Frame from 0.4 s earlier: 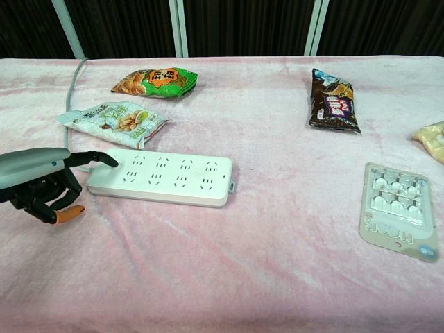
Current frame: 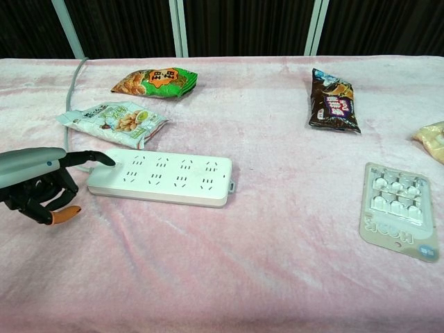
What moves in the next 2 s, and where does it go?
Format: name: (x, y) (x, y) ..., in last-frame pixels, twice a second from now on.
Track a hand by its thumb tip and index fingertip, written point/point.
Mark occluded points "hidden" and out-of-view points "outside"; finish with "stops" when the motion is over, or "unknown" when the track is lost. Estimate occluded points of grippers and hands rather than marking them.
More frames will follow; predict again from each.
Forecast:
robot hand: (80, 208)/(114, 164) (78, 204)/(111, 161) (82, 208)/(116, 164) (83, 210)/(116, 166) (78, 169)/(106, 135)

